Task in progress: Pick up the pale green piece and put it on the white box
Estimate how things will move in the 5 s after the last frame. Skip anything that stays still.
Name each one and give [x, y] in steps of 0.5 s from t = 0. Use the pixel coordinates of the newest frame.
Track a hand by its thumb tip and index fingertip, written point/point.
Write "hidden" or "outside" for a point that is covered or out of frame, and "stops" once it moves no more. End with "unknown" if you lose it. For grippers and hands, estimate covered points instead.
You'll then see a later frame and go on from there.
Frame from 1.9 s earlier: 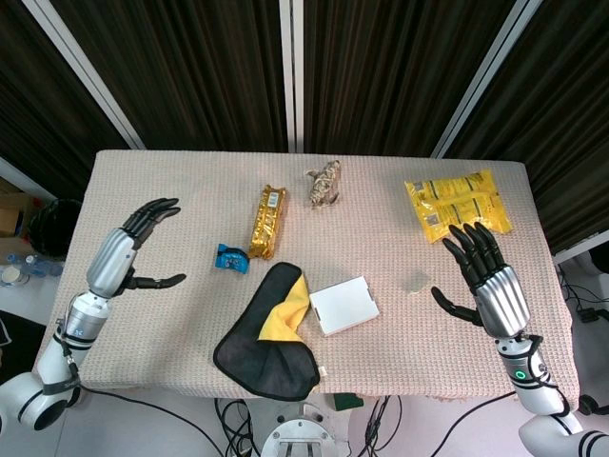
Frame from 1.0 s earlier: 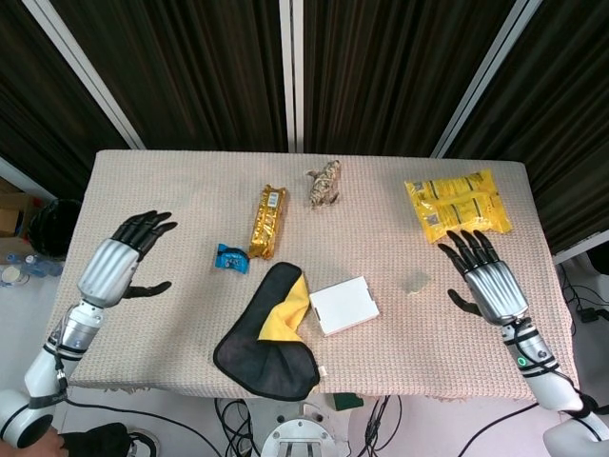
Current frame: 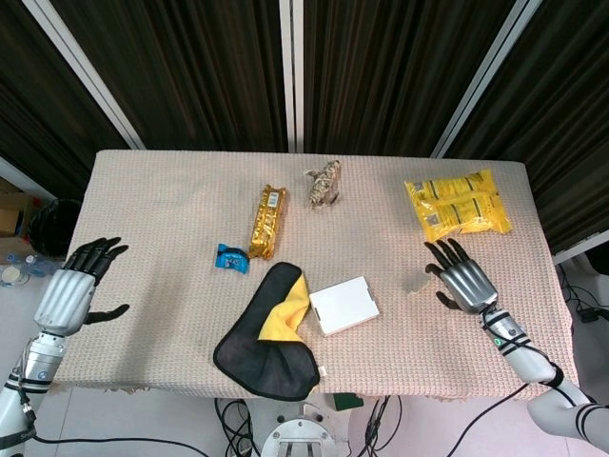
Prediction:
pale green paper strip: [417, 283] [417, 283] [417, 283] [419, 284] [420, 283] hidden hidden [358, 295] [347, 296] stops
left robot hand: [128, 307]/[128, 247] [128, 306]/[128, 247] [129, 306]/[128, 247] [129, 307]/[128, 248] [129, 307]/[128, 248] [129, 307]/[128, 248] [128, 308]/[128, 249] [123, 308]/[120, 249] [117, 307]/[114, 247] stops
right robot hand: [438, 293]/[426, 269] [429, 292]/[422, 276] [428, 291]/[423, 279] [426, 289]/[424, 282] [426, 288]/[425, 283] [419, 286]/[418, 281] [396, 288]/[394, 282] [371, 292]/[367, 285] [350, 296]/[345, 288] [345, 298]/[339, 289] [350, 300]/[340, 287]

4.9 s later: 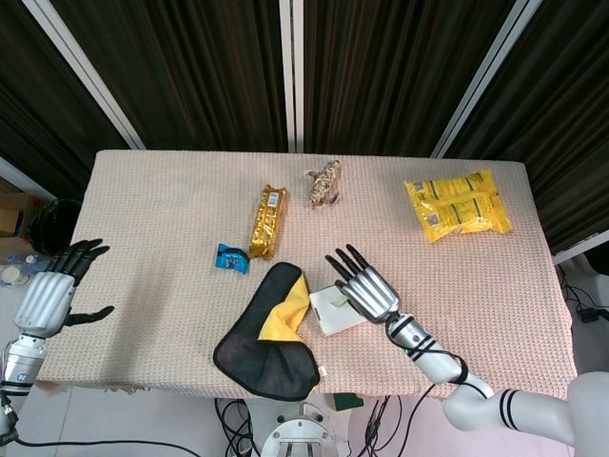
left robot hand: [113, 308]/[109, 248] [115, 308]/[112, 248] [135, 312]/[140, 254] [192, 315]/[212, 270] [262, 321]/[293, 290] [296, 322]/[329, 299] [302, 320]/[334, 300] [302, 322]/[334, 303] [304, 325]/[336, 306] [304, 327]/[335, 309] [306, 328]/[336, 311]
right robot hand: [348, 300]/[339, 288] [359, 301]/[347, 282] [399, 276]/[389, 246] [462, 247]/[464, 206] [495, 239]/[505, 196] [501, 238]/[512, 196] stops

